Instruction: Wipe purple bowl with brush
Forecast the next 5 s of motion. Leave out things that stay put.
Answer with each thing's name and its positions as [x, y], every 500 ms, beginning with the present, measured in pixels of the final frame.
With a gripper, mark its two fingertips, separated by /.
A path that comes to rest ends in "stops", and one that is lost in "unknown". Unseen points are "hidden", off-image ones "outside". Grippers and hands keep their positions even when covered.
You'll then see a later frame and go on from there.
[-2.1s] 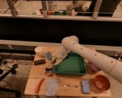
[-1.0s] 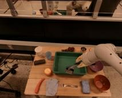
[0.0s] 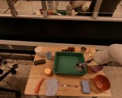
black dish brush: [83, 65] [93, 64] [96, 63] [99, 62] [102, 61] [103, 59] [103, 58] [102, 58] [102, 58] [102, 59] [102, 61]
robot's right gripper: [88, 61]/[88, 60] [100, 60]/[100, 60] [100, 60]/[100, 60] [103, 59]/[103, 58] [110, 57]/[110, 57] [110, 55]/[111, 54] [110, 55]/[110, 54] [110, 55]/[110, 54] [110, 55]/[110, 54] [110, 55]/[110, 54] [109, 58]/[109, 58]

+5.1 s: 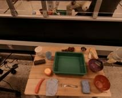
black dish brush: [102, 62] [99, 62] [97, 62] [95, 62] [98, 65] [100, 65] [100, 63] [97, 62] [96, 64] [99, 66] [102, 64]
robot's right gripper: [108, 58]/[108, 58] [106, 58]/[106, 58] [104, 58]/[104, 57] [102, 59]/[102, 58] [104, 61]/[104, 60] [108, 63]/[108, 62] [107, 59]/[107, 58] [103, 57]/[103, 56] [101, 61]/[101, 60] [107, 63]/[107, 62] [109, 60]/[109, 60]

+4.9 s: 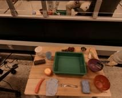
black dish brush: [102, 64] [99, 63] [97, 62] [97, 62] [99, 63] [101, 65] [99, 62] [97, 61] [98, 60] [99, 59] [99, 58]
robot's right gripper: [109, 61]/[109, 60] [106, 58]/[106, 57] [103, 57]/[103, 57] [103, 60]/[102, 59] [105, 63]/[105, 62] [108, 62]/[108, 61] [106, 59]/[106, 58] [103, 58]/[103, 57] [106, 58]/[106, 57] [106, 56]/[106, 55] [106, 55]/[106, 55]

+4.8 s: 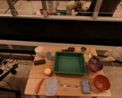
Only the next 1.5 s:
robot's right gripper: [105, 56]/[105, 55] [106, 55]/[106, 54] [106, 56]/[106, 53] [106, 61]/[107, 49]

